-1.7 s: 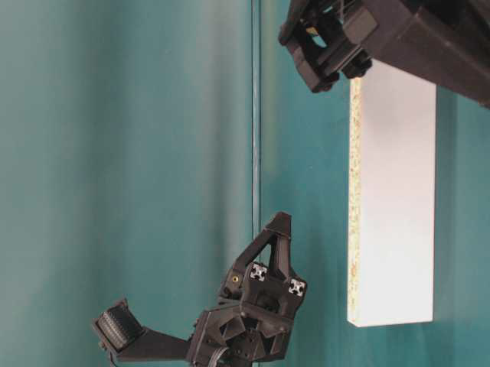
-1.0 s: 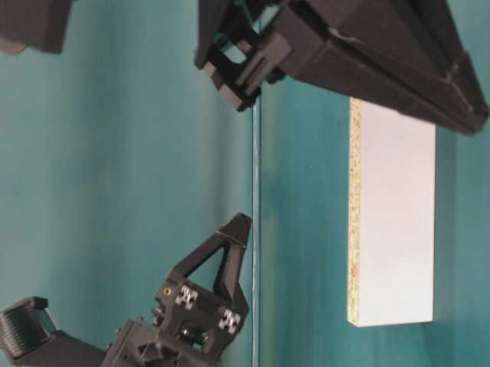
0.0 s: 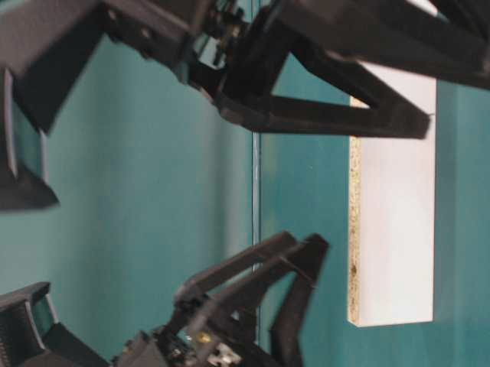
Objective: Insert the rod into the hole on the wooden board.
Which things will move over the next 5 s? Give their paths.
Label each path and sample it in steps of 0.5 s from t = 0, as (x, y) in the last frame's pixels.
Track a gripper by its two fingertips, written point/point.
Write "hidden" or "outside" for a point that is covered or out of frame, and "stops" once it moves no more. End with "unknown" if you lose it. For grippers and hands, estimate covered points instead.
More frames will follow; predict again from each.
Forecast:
left gripper: (325, 241)/(292, 236) (355, 244)/(314, 240) (385, 246)/(337, 244) (414, 249)/(360, 248) (415, 250)/(360, 249) stops
right gripper: (488, 80)/(427, 127) (488, 140)/(448, 179) (488, 200)/(469, 231) (488, 260)/(488, 283) (488, 293)/(488, 299) (488, 309)/(488, 308) (488, 315)/(488, 313) (488, 321)/(488, 317) stops

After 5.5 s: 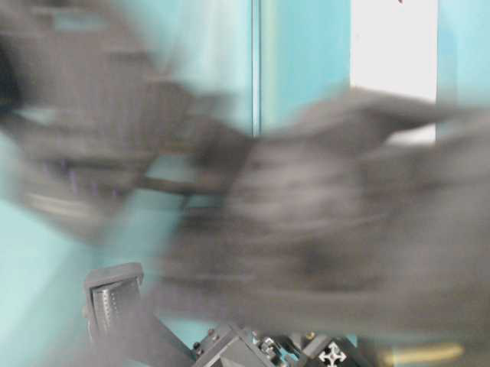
wooden dowel rod: (423, 358) (393, 287) (286, 220) (227, 110) (216, 88) (228, 74) (239, 65) (249, 54) (264, 44) (288, 45) (312, 45)
left gripper: (416, 255)/(361, 250) (416, 255)/(361, 250) (416, 255)/(361, 250) (416, 258)/(363, 252) (411, 256)/(369, 252) (408, 256)/(376, 252) (410, 255)/(385, 252) (407, 254)/(391, 252) stops
right gripper: (425, 365)/(413, 365) (385, 332)/(380, 319) (271, 247)/(274, 239) (207, 135)/(215, 128) (197, 112)/(206, 104) (208, 97)/(218, 90) (219, 87)/(229, 81) (228, 76)/(238, 70) (242, 66)/(253, 60) (266, 65)/(277, 59) (290, 65)/(301, 58)

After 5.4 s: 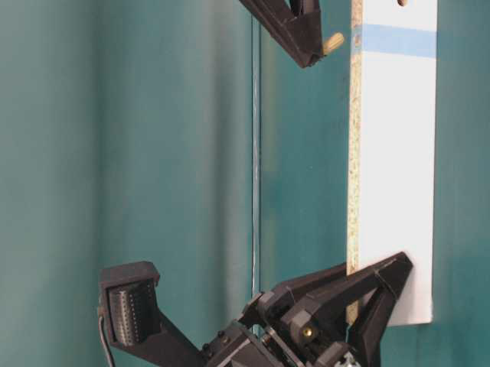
wooden dowel rod: (330, 46) (342, 47) (347, 50) (348, 46) (347, 44) (346, 38) hidden hidden hidden (354, 42) (354, 42)
left gripper: (409, 258)/(392, 255) (409, 258)/(392, 255) (409, 258)/(392, 255) (410, 258)/(393, 255) (410, 258)/(393, 255) (410, 259)/(393, 255) (410, 259)/(393, 256) (410, 259)/(394, 256) (411, 260)/(394, 257) (411, 260)/(394, 257) (420, 265)/(387, 260)
right gripper: (309, 64)/(319, 58) (321, 67)/(333, 61) (327, 71)/(338, 64) (327, 66)/(339, 60) (324, 58)/(335, 52) (325, 43)/(338, 37) (334, 46)/(347, 39) (343, 49)/(357, 41) (344, 52)/(358, 43) (367, 15)/(359, 21) (356, 3)/(338, 19)

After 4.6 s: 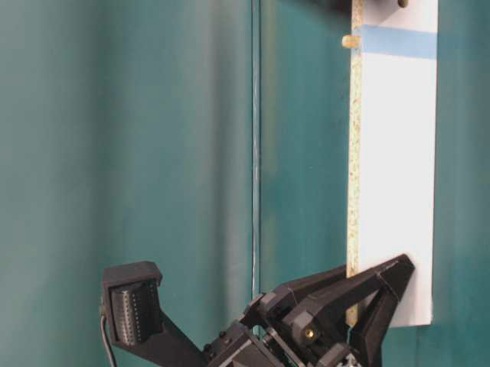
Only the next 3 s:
left gripper: (411, 260)/(394, 257) (424, 268)/(384, 261) (439, 277)/(373, 266) (398, 288)/(346, 274) (358, 310)/(317, 291) (340, 346)/(301, 324) (333, 365)/(296, 347)
right gripper: (375, 0)/(359, 11) (348, 3)/(331, 19) (313, 2)/(299, 18) outside outside outside outside

